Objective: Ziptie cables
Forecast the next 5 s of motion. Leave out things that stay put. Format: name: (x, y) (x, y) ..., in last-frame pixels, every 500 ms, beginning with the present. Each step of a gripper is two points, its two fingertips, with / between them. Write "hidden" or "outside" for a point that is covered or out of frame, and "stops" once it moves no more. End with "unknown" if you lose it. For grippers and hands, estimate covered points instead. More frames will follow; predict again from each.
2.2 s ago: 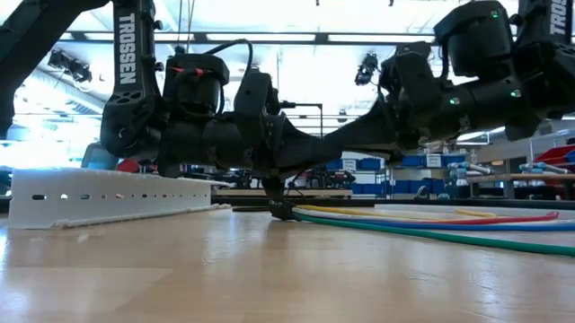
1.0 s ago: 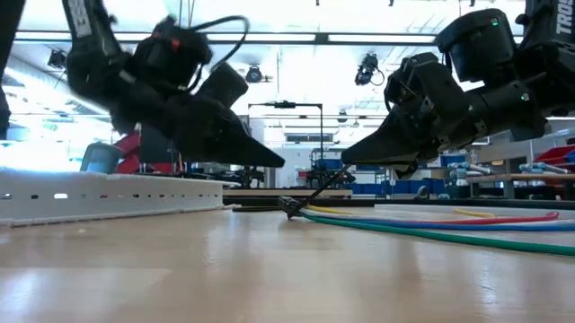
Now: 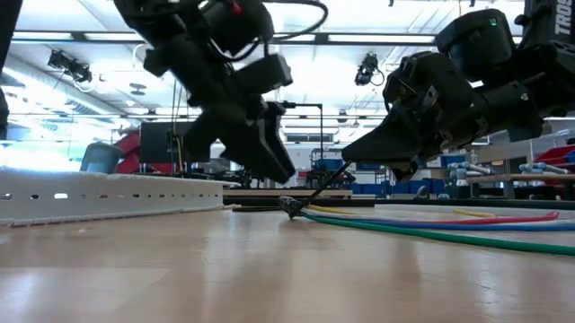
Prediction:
bundle of colored cables: (429, 224) (431, 224) (432, 224) (430, 223) (415, 221) (404, 222) stops
black zip tie: (344, 168) (345, 167) (346, 166) (347, 165) (347, 161) (351, 155) (353, 162) (340, 157) (322, 149) (317, 144) (316, 143)
robot's left gripper: (293, 175)/(285, 182) (305, 190)/(297, 203) (311, 205)/(301, 220) (306, 205)/(303, 208) (267, 193)/(265, 196) (255, 186)/(255, 186) (279, 192)/(279, 193) (302, 148)/(304, 147) (271, 128)/(272, 122) (288, 140)/(289, 136) (298, 134)/(299, 128)
robot's right gripper: (344, 154)/(344, 154) (345, 154)/(345, 154) (344, 153)/(344, 153) (344, 154)/(344, 154) (347, 149)/(347, 149) (355, 144)/(355, 144) (354, 145)/(354, 145) (346, 149)/(346, 149) (320, 130)/(320, 130) (314, 123)/(314, 123) (314, 117)/(314, 117)

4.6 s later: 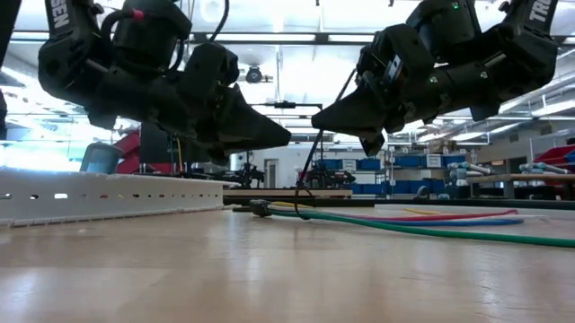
black zip tie: (316, 144) (316, 143) (317, 143) (318, 143) (318, 143) (318, 144) (317, 144) (318, 138) (317, 137) (314, 136) (307, 128)
robot's left gripper: (289, 140)/(290, 135) (299, 133)/(300, 127) (322, 163)/(323, 157) (323, 164)/(324, 161) (317, 168)/(317, 167) (319, 160)/(319, 160) (321, 154)/(321, 154) (321, 156)/(321, 156) (321, 156)/(321, 156) (311, 155)/(311, 155) (311, 148)/(311, 148)
robot's right gripper: (314, 121)/(314, 121) (314, 117)/(314, 117) (314, 116)/(314, 116) (314, 116)/(314, 116) (314, 117)/(314, 117) (319, 134)/(318, 137) (312, 140)/(312, 143) (302, 142)/(302, 142) (303, 141)/(303, 143) (306, 146)/(306, 150) (303, 141)/(303, 145)

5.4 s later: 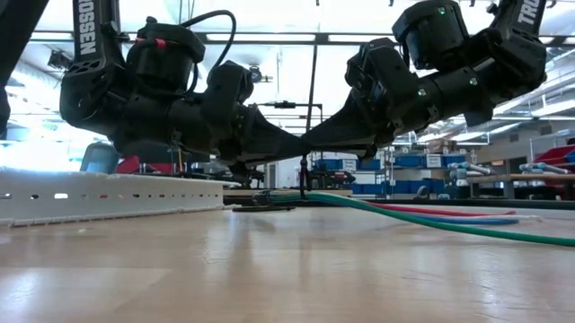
black zip tie: (307, 128) (308, 140) (311, 137) (306, 134) (306, 132) (306, 132) (305, 125) (304, 132) (298, 135) (296, 142) (300, 158)
robot's left gripper: (311, 148)/(311, 148) (311, 152)/(311, 152) (311, 153)/(311, 153) (309, 153)/(309, 153) (308, 154)/(308, 154) (308, 155)/(309, 154) (308, 156)/(309, 155) (300, 181)/(301, 180) (292, 205)/(293, 205) (290, 209)/(291, 208) (294, 195)/(295, 194)
robot's right gripper: (301, 138)/(301, 139) (294, 119)/(294, 122) (299, 136)/(299, 136) (302, 141)/(302, 141) (299, 135)/(299, 136) (299, 137)/(299, 137) (299, 121)/(299, 121) (301, 118)/(301, 118) (297, 97)/(297, 97) (296, 85)/(296, 85) (303, 129)/(305, 135)

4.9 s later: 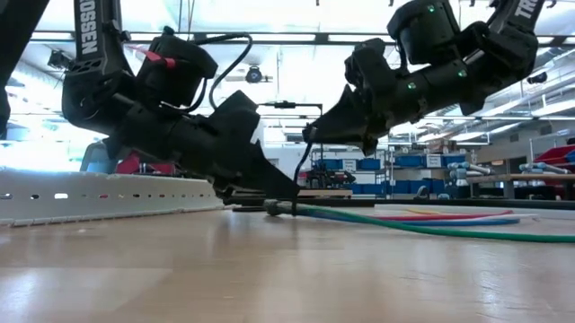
black zip tie: (303, 159) (288, 156) (278, 166) (279, 154) (286, 145) (286, 150) (286, 143) (290, 134) (296, 142) (309, 159) (314, 189)
robot's left gripper: (298, 191)/(299, 190) (281, 197)/(281, 197) (282, 185)/(282, 185) (289, 180)/(289, 180) (295, 179)/(295, 179) (294, 183)/(294, 183) (296, 180)/(296, 180) (296, 179)/(297, 178) (311, 217)/(312, 216) (314, 193)/(315, 192) (279, 175)/(280, 173)
robot's right gripper: (304, 133)/(305, 137) (308, 146)/(313, 153) (342, 197)/(348, 202) (306, 140)/(309, 149) (282, 163)/(286, 169) (280, 169)/(284, 175) (280, 169)/(280, 170) (282, 149)/(282, 149) (285, 131)/(285, 131) (311, 170)/(312, 170) (341, 202)/(343, 202)

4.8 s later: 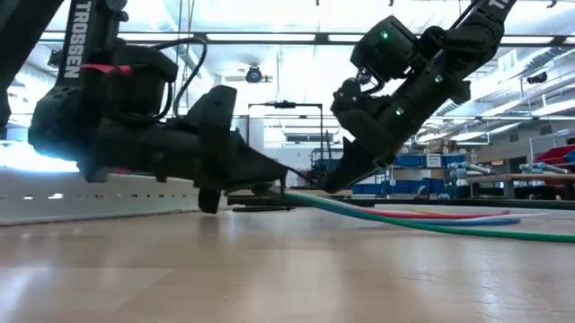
black zip tie: (307, 178) (325, 206) (315, 194) (308, 180) (304, 165) (302, 156) (301, 153) (304, 153) (310, 157) (302, 143) (295, 150)
robot's left gripper: (286, 173)/(287, 171) (281, 173)/(282, 171) (281, 174)/(283, 170) (291, 173)/(293, 169) (299, 180)/(303, 175) (285, 171)/(288, 166) (297, 182)/(300, 176) (305, 167)/(307, 163) (332, 167)/(332, 167) (319, 153)/(319, 153) (320, 148)/(321, 146)
robot's right gripper: (328, 190)/(330, 190) (360, 215)/(362, 214) (326, 191)/(328, 191) (305, 166)/(307, 167) (295, 148)/(296, 152) (293, 144)/(294, 147) (290, 139)/(291, 142) (292, 142)/(293, 146) (308, 161)/(308, 165) (352, 177)/(352, 180) (293, 167)/(295, 170)

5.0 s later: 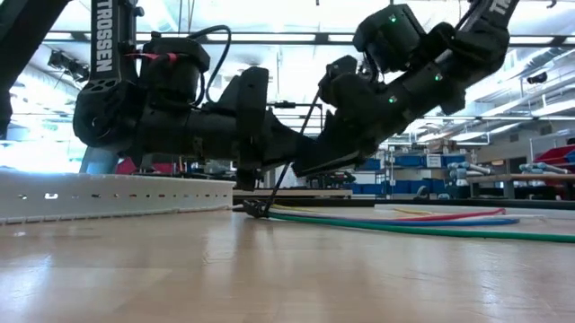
bundle of colored cables: (396, 221) (397, 221) (398, 222) (398, 222) (397, 222) (395, 222) (393, 222) (389, 220) (385, 215) (381, 210) (382, 218)
black zip tie: (295, 150) (296, 155) (300, 161) (313, 168) (312, 168) (310, 167) (306, 163) (310, 160) (318, 158) (326, 156) (332, 167)
robot's left gripper: (320, 148)/(321, 146) (320, 143)/(321, 141) (295, 146)/(296, 144) (275, 156)/(275, 155) (266, 182)/(261, 187) (264, 189)/(256, 196) (261, 195)/(254, 200) (253, 218)/(244, 223) (238, 195)/(235, 197) (222, 169)/(219, 171) (241, 202)/(238, 204)
robot's right gripper: (293, 167)/(295, 170) (272, 171)/(273, 173) (285, 190)/(285, 190) (291, 192)/(291, 192) (291, 192)/(291, 192) (286, 177)/(286, 177) (287, 180)/(287, 180) (288, 184)/(288, 184) (290, 189)/(290, 189) (313, 168)/(313, 168) (332, 163)/(332, 163)

